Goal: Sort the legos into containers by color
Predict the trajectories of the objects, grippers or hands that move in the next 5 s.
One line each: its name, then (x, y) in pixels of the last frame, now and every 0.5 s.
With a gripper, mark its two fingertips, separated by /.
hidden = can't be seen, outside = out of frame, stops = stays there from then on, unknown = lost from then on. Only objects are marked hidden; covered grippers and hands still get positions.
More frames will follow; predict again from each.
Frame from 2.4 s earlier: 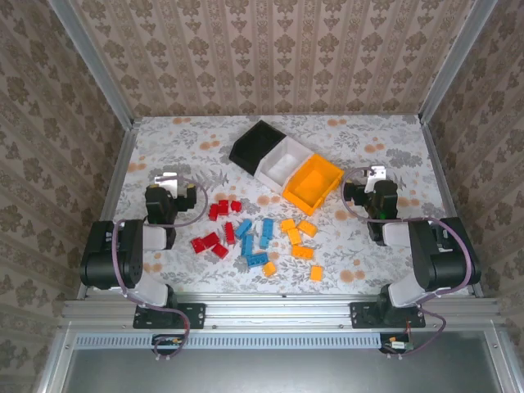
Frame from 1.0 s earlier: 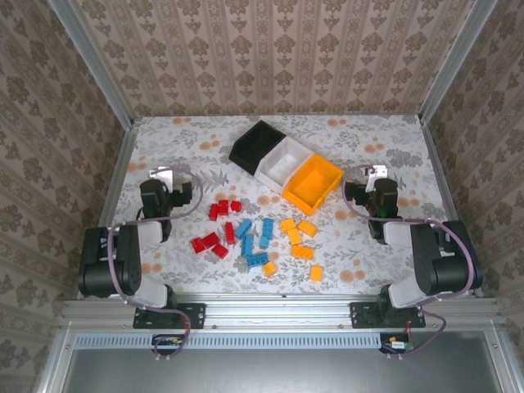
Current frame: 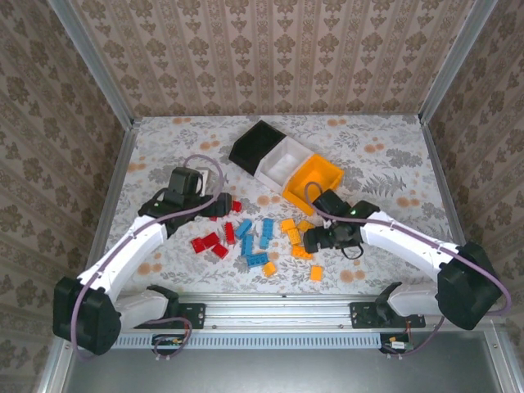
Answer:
long yellow lego brick: (302, 252) hidden hidden (302, 253) (304, 250) hidden (310, 186) hidden (315, 192) stops
robot's left gripper: (197, 199)/(226, 200) (193, 209)/(222, 209) (191, 213)/(219, 212) (188, 215)/(216, 213) (186, 216)/(214, 213) (191, 216)/(218, 212) (192, 216)/(219, 213) (195, 217)/(221, 214) (204, 219)/(229, 216) (207, 223)/(232, 221) (207, 225)/(232, 222)
robot's right gripper: (311, 245)/(339, 240) (299, 259)/(321, 251) (295, 261)/(311, 252) (293, 254)/(307, 246) (296, 248)/(304, 243) (306, 167)/(315, 168) (303, 176)/(315, 177) (307, 178)/(326, 178) (311, 263)/(334, 258) (308, 269)/(327, 269) (310, 273)/(326, 273)

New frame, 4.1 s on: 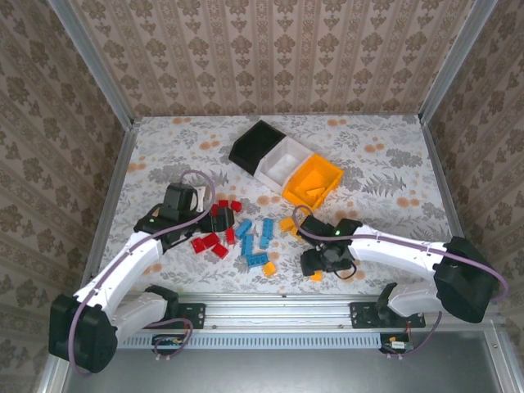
square yellow lego brick: (316, 273) hidden hidden hidden hidden hidden hidden (308, 186) hidden (308, 186) (308, 186)
robot's left gripper: (206, 219)/(231, 217) (207, 223)/(232, 220) (206, 225)/(232, 223) (206, 225)/(232, 223) (207, 225)/(232, 222) (207, 224)/(232, 222) (205, 227)/(230, 225) stops
robot's right gripper: (310, 269)/(333, 265) (309, 269)/(326, 269) (312, 274)/(325, 273) (315, 266)/(325, 266) (330, 217)/(340, 218) (314, 173)/(324, 173) (302, 178)/(311, 178) (301, 177)/(320, 177) (277, 265)/(297, 254) (265, 275)/(280, 263) (269, 272)/(277, 265)

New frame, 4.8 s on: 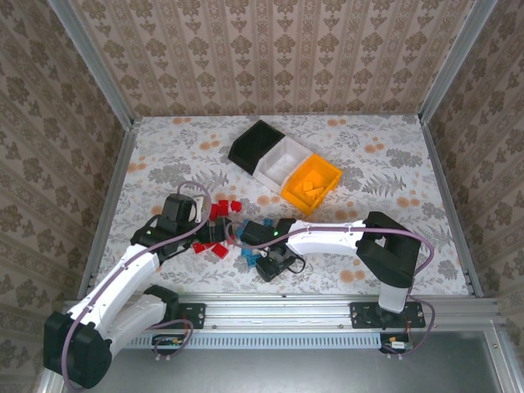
long red lego brick: (229, 233) (229, 233) (229, 233) (229, 233) (229, 233) (229, 233) (229, 234) (228, 233) (255, 190) (281, 153) (282, 172)
red lego brick: (198, 245) (198, 245) (198, 245) (198, 245) (198, 245) (198, 245) (190, 251) (185, 256) (184, 257) (184, 257) hidden
red lego brick: (210, 240) (210, 240) (210, 240) (210, 240) hidden (210, 240) (205, 243) (203, 254) stops
robot's left gripper: (204, 230)/(229, 227) (203, 230)/(228, 227) (203, 230)/(228, 227) (202, 233)/(227, 230) (201, 237)/(227, 234) (216, 227)/(233, 226) (220, 231)/(233, 230) (226, 230)/(232, 230) (241, 164)/(247, 164) (284, 148)/(289, 149) (274, 151)/(287, 155)
robot's right gripper: (268, 274)/(279, 264) (272, 269)/(278, 263) (301, 195)/(310, 193) (310, 172)/(318, 172) (306, 170)/(321, 170) (306, 201)/(322, 200) (311, 221)/(326, 220) (310, 222)/(325, 222) (313, 227)/(328, 227) (323, 235)/(338, 236) (314, 246)/(332, 247)

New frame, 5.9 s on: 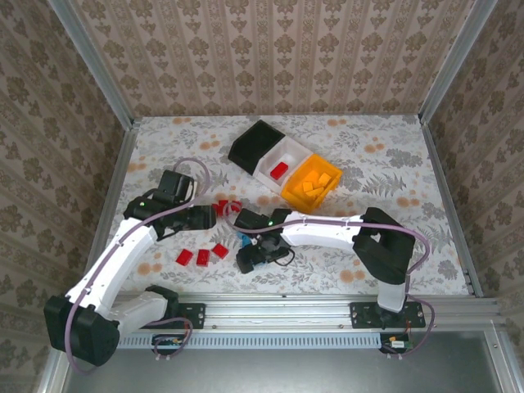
long blue lego brick: (257, 260) hidden hidden hidden (260, 143) (255, 152) stops
long blue lego brick: (247, 245) (247, 245) (247, 245) (247, 245) (247, 245) (247, 245) (247, 245) (247, 245) (245, 239) (245, 210) (250, 140)
robot's left gripper: (190, 219)/(211, 218) (187, 222)/(207, 220) (188, 223)/(209, 221) (202, 229)/(222, 229) (208, 232)/(229, 232) (214, 234)/(235, 235) (232, 240)/(248, 244) (238, 242)/(254, 246) (244, 243)/(251, 245) (242, 208)/(248, 209) (251, 133)/(256, 133)
robot's right gripper: (247, 266)/(271, 256) (247, 264)/(267, 255) (255, 249)/(272, 242) (255, 144)/(272, 145) (251, 134)/(271, 137) (258, 133)/(280, 135) (300, 215)/(321, 215) (304, 220)/(324, 222) (302, 218)/(323, 220) (302, 217)/(323, 219) (301, 227)/(322, 228)

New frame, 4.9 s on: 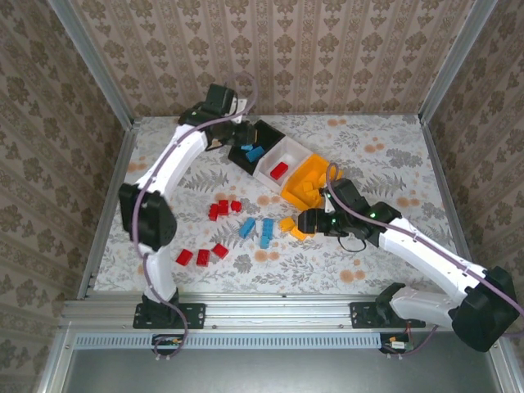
long blue lego brick: (248, 141) (256, 138) (260, 144) stops
small blue lego brick: (264, 242) (264, 242) (264, 242) (264, 242) (264, 242) (264, 242) (265, 243) (270, 243) (270, 243) (273, 224) (276, 191)
robot's left gripper: (247, 138)/(252, 138) (253, 132)/(262, 132) (243, 133)/(257, 133) (211, 171)/(228, 172) (201, 204)/(219, 204) (199, 209)/(218, 210) stops
robot's right gripper: (301, 224)/(321, 226) (309, 232)/(330, 234) (306, 233)/(328, 236) (271, 235)/(292, 232) (254, 240)/(273, 236) (257, 239)/(271, 236) (259, 239)/(272, 235) (266, 240)/(279, 236) (267, 241)/(275, 239) (268, 231)/(274, 229) (280, 165)/(286, 165)

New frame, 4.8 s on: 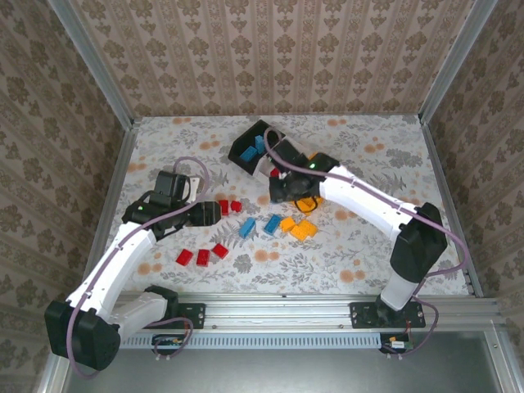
small blue lego brick: (278, 199) (273, 179) (269, 160) (266, 148) stops
blue lego brick: (246, 228) (246, 228) (246, 228) (246, 228) (246, 228) (246, 228) (246, 227) hidden hidden hidden (253, 151)
robot's left gripper: (198, 213)/(217, 212) (199, 216)/(218, 215) (204, 224)/(223, 223) (213, 224)/(233, 225) (231, 220)/(249, 225) (237, 227)/(252, 233) (242, 227)/(248, 230) (245, 221)/(251, 224) (244, 141)/(250, 143) (255, 129)/(261, 131) (248, 135)/(265, 141)
robot's right gripper: (276, 194)/(282, 194) (268, 140)/(274, 140) (260, 121)/(275, 121) (266, 127)/(285, 127) (304, 220)/(323, 219) (309, 224)/(327, 225) (309, 224)/(327, 226) (309, 224)/(328, 225) (313, 227)/(332, 229) stops

